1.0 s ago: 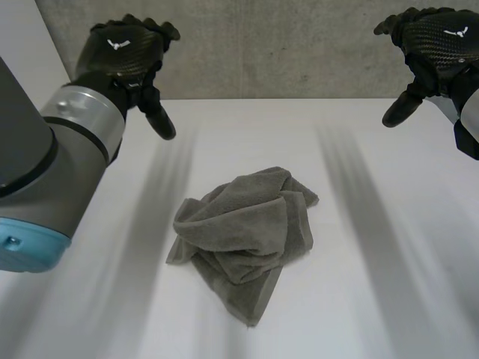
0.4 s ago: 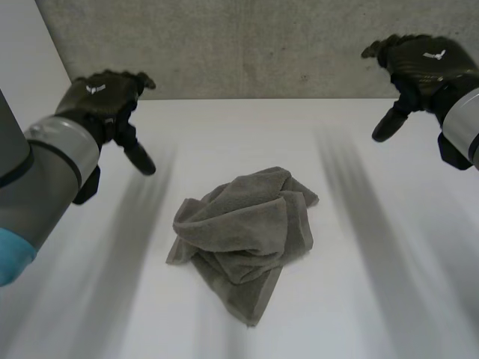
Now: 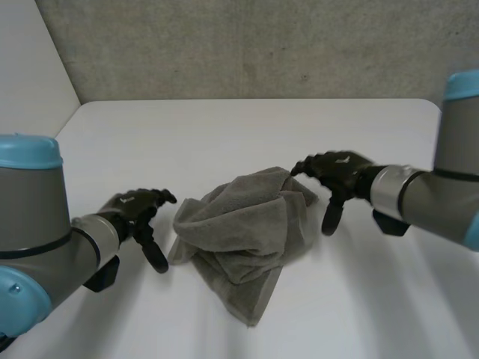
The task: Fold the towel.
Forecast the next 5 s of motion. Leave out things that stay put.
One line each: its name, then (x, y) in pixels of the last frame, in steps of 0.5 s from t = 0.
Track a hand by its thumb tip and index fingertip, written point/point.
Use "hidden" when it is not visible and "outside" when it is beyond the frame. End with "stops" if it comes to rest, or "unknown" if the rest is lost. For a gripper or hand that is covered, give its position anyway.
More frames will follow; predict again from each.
gray towel: (243, 233) (242, 232) (231, 210) (241, 224) (251, 239) (251, 240) (262, 211) (223, 83) (253, 191) (263, 200) (262, 200)
left robot hand: (162, 269)/(174, 200) (192, 266)/(195, 198) (190, 210)/(196, 177) (190, 239)/(197, 200) (191, 267)/(198, 223) (190, 263)/(201, 223) (184, 181)/(195, 147) outside (146, 233)/(162, 197) (148, 243)/(168, 186) (144, 253)/(163, 186)
right robot hand: (327, 232)/(292, 174) (296, 231)/(276, 185) (285, 190)/(273, 169) (316, 219)/(295, 196) (347, 248)/(316, 223) (337, 237)/(307, 205) (336, 156)/(313, 135) outside (353, 219)/(333, 196) (358, 212)/(331, 173) (365, 238)/(338, 201)

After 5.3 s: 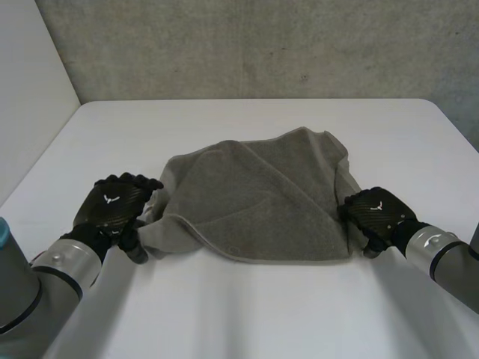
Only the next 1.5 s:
gray towel: (262, 200) (257, 188) (252, 176) (248, 164)
left robot hand: (142, 260)/(161, 186) (120, 209)/(137, 149) (97, 159)/(114, 111) (74, 108)/(90, 73)
right robot hand: (370, 254)/(343, 218) (396, 205)/(373, 177) (422, 156)/(404, 137) (448, 107)/(435, 96)

